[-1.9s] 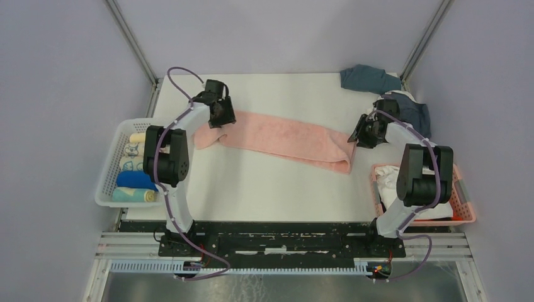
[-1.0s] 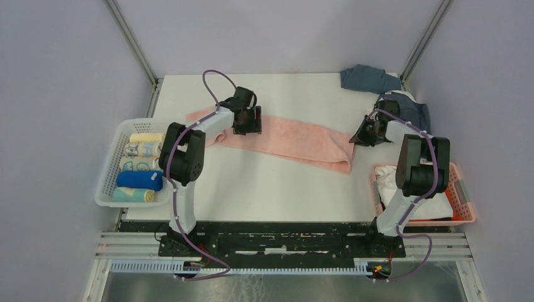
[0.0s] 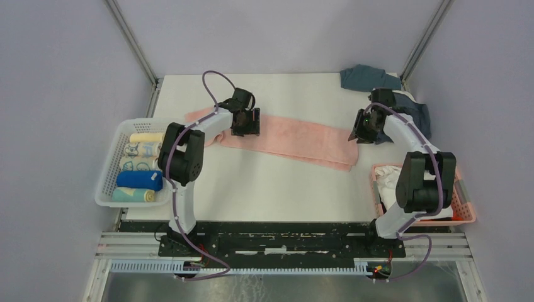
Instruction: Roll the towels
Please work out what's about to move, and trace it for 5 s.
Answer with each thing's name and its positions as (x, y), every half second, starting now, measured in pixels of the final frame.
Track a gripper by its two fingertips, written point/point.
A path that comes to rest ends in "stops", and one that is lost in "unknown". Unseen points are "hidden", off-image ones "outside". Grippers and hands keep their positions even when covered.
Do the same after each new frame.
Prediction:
robot's left gripper: (244, 134)/(259, 134) (239, 142)/(254, 141) (239, 146)/(254, 146) (239, 146)/(254, 146) (239, 146)/(254, 146) (239, 146)/(254, 146) (240, 144)/(254, 143) (246, 144)/(261, 144) (240, 134)/(255, 133) (220, 137)/(234, 134) (217, 137)/(230, 135)
robot's right gripper: (350, 139)/(357, 141) (353, 159)/(359, 160) (351, 161)/(355, 162) (355, 165)/(355, 165) (354, 162)/(356, 162) (351, 167)/(351, 167) (348, 184)/(348, 184) stops

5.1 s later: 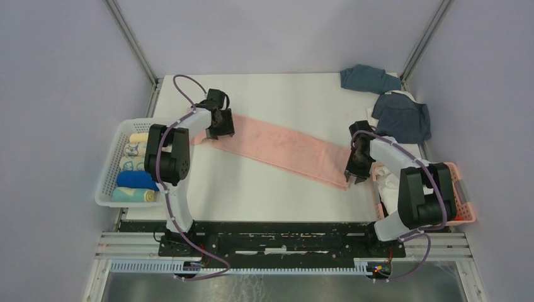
robot's left gripper: (217, 137)/(231, 135) (218, 139)/(233, 137) (255, 149)/(271, 152) (251, 154)/(263, 157) (252, 154)/(264, 157) (255, 154)/(270, 157) (255, 154)/(270, 156) (254, 153)/(269, 155) (249, 151)/(265, 153) (237, 147)/(252, 146) (237, 148)/(253, 146)
robot's right gripper: (348, 180)/(354, 182) (347, 163)/(353, 165) (345, 168)/(352, 170) (345, 172)/(352, 174) (341, 185)/(348, 188) (339, 185)/(345, 188) (341, 187)/(342, 187) (339, 180)/(340, 181) (335, 191)/(338, 192) (334, 187)/(340, 191) (331, 162)/(337, 165)

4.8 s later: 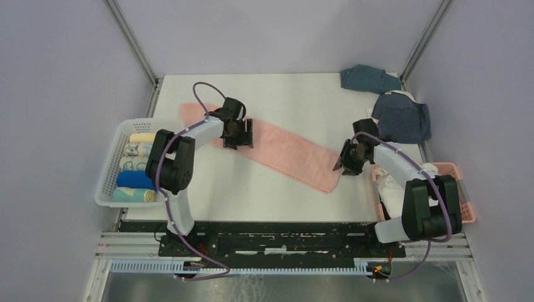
pink towel: (261, 144) (270, 140) (282, 138) (282, 138) (276, 139) (276, 140) (276, 140) (279, 139) (293, 138) (315, 136) (302, 136)
robot's left gripper: (237, 147)/(252, 146) (243, 148)/(258, 147) (269, 146)/(284, 145) (217, 131)/(232, 125) (203, 137)/(217, 130) (214, 141)/(229, 135) (214, 141)/(229, 136) (215, 142)/(230, 137) (215, 140)/(231, 135) (223, 145)/(237, 139) (234, 146)/(244, 141)
robot's right gripper: (334, 169)/(341, 173) (336, 151)/(341, 154) (351, 125)/(360, 129) (343, 141)/(353, 145) (348, 144)/(357, 148) (357, 138)/(369, 142) (356, 144)/(365, 147) (358, 144)/(358, 144) (395, 113)/(395, 113) (380, 105)/(380, 105) (319, 111)/(319, 111)

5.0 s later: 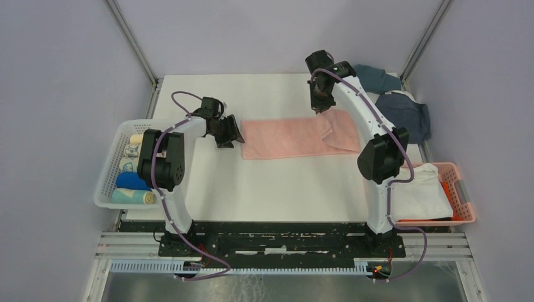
pink towel: (302, 136) (293, 137) (290, 138) (288, 139) (287, 139) (286, 139) (286, 139) (282, 139) (276, 139) (272, 144) (269, 151)
robot's left gripper: (234, 146)/(244, 141) (240, 146)/(245, 144) (242, 147)/(246, 146) (243, 148)/(247, 146) (242, 148)/(247, 146) (225, 146)/(237, 142) (253, 135)/(265, 133) (241, 148)/(245, 147) (235, 137)/(247, 133) (234, 136)/(244, 131) (240, 129)/(251, 124)
robot's right gripper: (318, 111)/(318, 111) (279, 120)/(279, 120) (266, 124)/(266, 124) (256, 127)/(256, 127) (247, 132)/(251, 133) (269, 128)/(278, 129) (318, 132)/(326, 135) (320, 146)/(327, 150) (310, 115)/(316, 120) (301, 121)/(306, 126) (302, 144)/(308, 149)

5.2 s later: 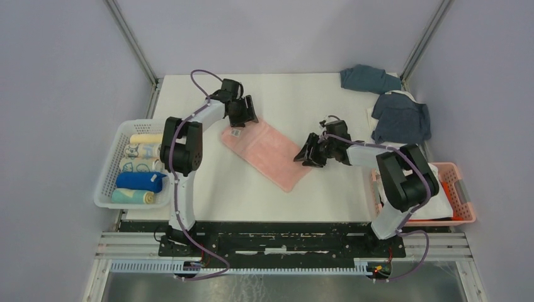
pink towel: (268, 154) (266, 156) (270, 154) (274, 151) (277, 150) (281, 148) (284, 146) stops
robot's left gripper: (244, 125)/(257, 121) (239, 122)/(255, 119) (232, 148)/(246, 145) (260, 122)/(275, 122) (250, 113)/(267, 114) (254, 177)/(268, 179) (250, 166)/(265, 166) (236, 158)/(256, 153) (231, 169)/(249, 161) (234, 180)/(251, 170) (246, 186)/(261, 175)
robot's right gripper: (295, 159)/(303, 163) (298, 161)/(305, 161) (303, 170)/(304, 170) (288, 187)/(293, 186) (302, 142)/(308, 143) (289, 135)/(295, 137) (299, 137)/(305, 140) (282, 163)/(293, 156) (284, 189)/(292, 178) (288, 188)/(290, 185) (278, 189)/(279, 188)

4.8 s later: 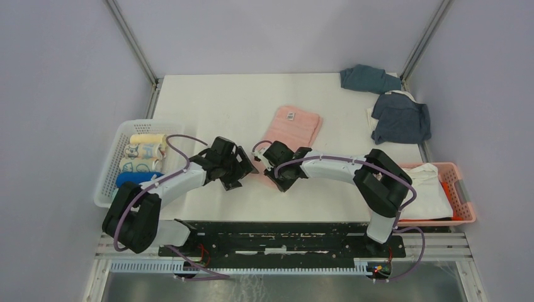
pink towel: (286, 147) (286, 147) (284, 149) (283, 150) (282, 151) (279, 153) (277, 153) (278, 152) (279, 151) stops
robot's left gripper: (242, 184)/(258, 172) (252, 183)/(264, 173) (248, 178)/(252, 175) (247, 177)/(248, 176) (247, 177)/(248, 176) (241, 176)/(247, 172) (228, 176)/(240, 164) (235, 185)/(245, 174) (240, 180)/(249, 170) (242, 176)/(249, 168) (243, 175)/(250, 167)
robot's right gripper: (280, 189)/(281, 187) (278, 190)/(279, 188) (277, 190)/(279, 189) (271, 194)/(279, 185) (266, 195)/(272, 187) (268, 193)/(268, 193) (267, 190)/(267, 190) (268, 187)/(268, 187) (268, 186)/(268, 186) (268, 181)/(273, 181) (261, 184)/(269, 175)

